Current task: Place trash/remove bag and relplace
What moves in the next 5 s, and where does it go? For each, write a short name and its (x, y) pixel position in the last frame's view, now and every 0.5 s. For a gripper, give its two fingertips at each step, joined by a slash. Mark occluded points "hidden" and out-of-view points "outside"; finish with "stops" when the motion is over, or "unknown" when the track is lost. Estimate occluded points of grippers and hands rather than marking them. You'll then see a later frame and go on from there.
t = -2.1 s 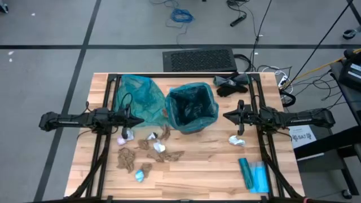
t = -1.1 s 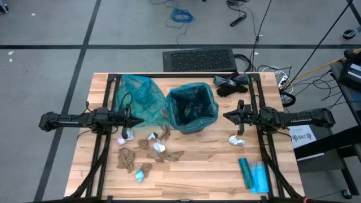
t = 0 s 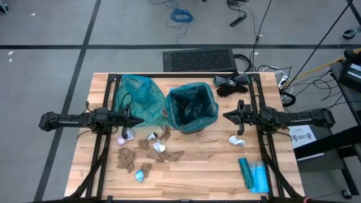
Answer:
robot's right gripper: (223, 114)/(223, 114) (223, 114)/(223, 114) (223, 114)/(223, 114) (224, 112)/(224, 112) (226, 100)/(226, 100) (231, 89)/(231, 89) (229, 106)/(229, 106) (236, 129)/(236, 129) (241, 136)/(241, 136) (238, 141)/(240, 136) (240, 146)/(242, 140)

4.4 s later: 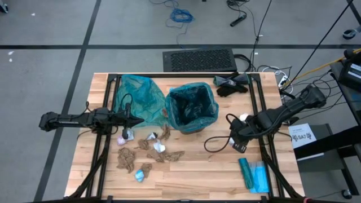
crumpled white wrapper: (236, 140) (236, 140) (236, 140) hidden hidden hidden hidden (199, 98) (186, 100) (180, 118) (179, 121)
robot's left gripper: (145, 121)/(145, 121) (145, 121)/(145, 121) (145, 121)/(145, 121) (145, 121)/(145, 121) (145, 119)/(145, 119) (144, 118)/(144, 118) (139, 114)/(139, 114) stops
robot's right gripper: (238, 140)/(240, 137) (240, 145)/(242, 139) (239, 147)/(241, 141) (238, 146)/(239, 144) (238, 148)/(238, 148) (237, 136)/(237, 136) (216, 115)/(216, 115) (197, 100)/(197, 100) (188, 104)/(188, 103) (186, 110)/(189, 106) (208, 101)/(212, 97)

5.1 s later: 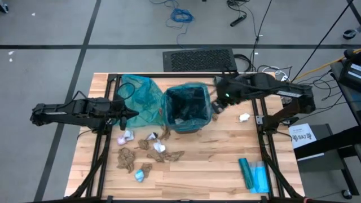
white paper ball: (244, 117) hidden hidden hidden hidden (244, 117) (245, 118) hidden (224, 67) (206, 87) (190, 103)
robot's left gripper: (140, 114)/(140, 114) (143, 121)/(143, 121) (144, 121)/(144, 121) (146, 119)/(146, 119) (146, 119)/(146, 119) (147, 120)/(147, 120) stops
robot's right gripper: (217, 102)/(221, 99) (229, 119)/(234, 117) (240, 124)/(244, 123) (239, 119)/(245, 117) (243, 121)/(246, 116) (241, 119)/(245, 115) (243, 122)/(247, 120) (239, 109)/(239, 109) (226, 73)/(226, 73) (204, 88)/(204, 88) (188, 108)/(189, 106)

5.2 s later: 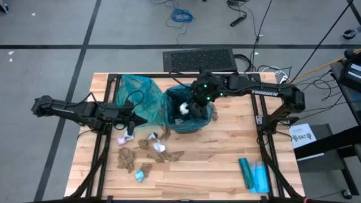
white paper ball: (184, 108) (184, 116) (184, 116) (184, 116) (184, 116) (184, 116) (182, 116) (180, 116) stops
crumpled brown paper: (213, 113) (213, 113) (213, 113) (213, 113) (213, 113) (213, 113) (212, 113) (212, 109) (213, 100) (213, 92) (201, 101)
robot's right gripper: (186, 108)/(188, 104) (195, 97)/(197, 93) (225, 86)/(225, 86) (228, 107)/(228, 107) (220, 112)/(223, 111) (215, 110)/(221, 106) (211, 117)/(215, 111) (212, 121)/(212, 121) (224, 118)/(224, 118) (216, 99)/(216, 99) (191, 101)/(191, 100)

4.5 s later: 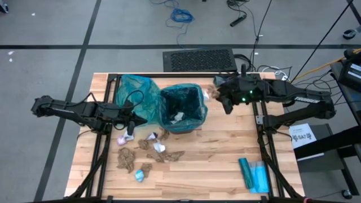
crumpled brown paper: (213, 92) (201, 101) (189, 109) (177, 118) (178, 118) (179, 118) stops
white paper scrap: (159, 147) (159, 147) (159, 147) (159, 147) (159, 147) (159, 147) (159, 147) hidden hidden (164, 144) (166, 143)
robot's left gripper: (148, 121)/(148, 121) (148, 121)/(148, 121) (148, 122)/(148, 122) (148, 122)/(148, 122) (147, 127)/(147, 127) (151, 149)/(151, 149) (159, 157)/(161, 160) (160, 157)/(162, 160) (156, 154)/(158, 157) (161, 161)/(162, 164) (158, 169)/(158, 169)
robot's right gripper: (216, 99)/(216, 99) (191, 101)/(191, 100) (180, 104)/(182, 101) (197, 96)/(197, 96) (215, 112)/(215, 112) (220, 134)/(220, 134) (221, 139)/(221, 139) stops

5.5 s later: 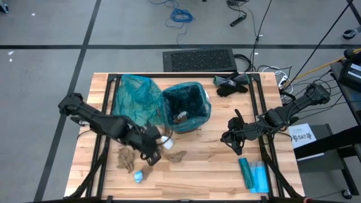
crumpled brown paper: (157, 147) (169, 132) (180, 117) (188, 114) (189, 106) (187, 108) (185, 112) stops
robot's left gripper: (158, 149)/(158, 149) (170, 124)/(170, 124) (179, 109)/(179, 109) (188, 119)/(189, 119) (188, 107)/(189, 107) (187, 105)/(190, 108) (173, 116)/(176, 120) (151, 129)/(154, 133) (142, 145)/(146, 147) (140, 146)/(144, 147) (140, 143)/(144, 144)
robot's right gripper: (221, 140)/(221, 140) (226, 138)/(226, 138) (226, 136)/(226, 136) (225, 136)/(225, 136) (224, 137)/(224, 137) stops

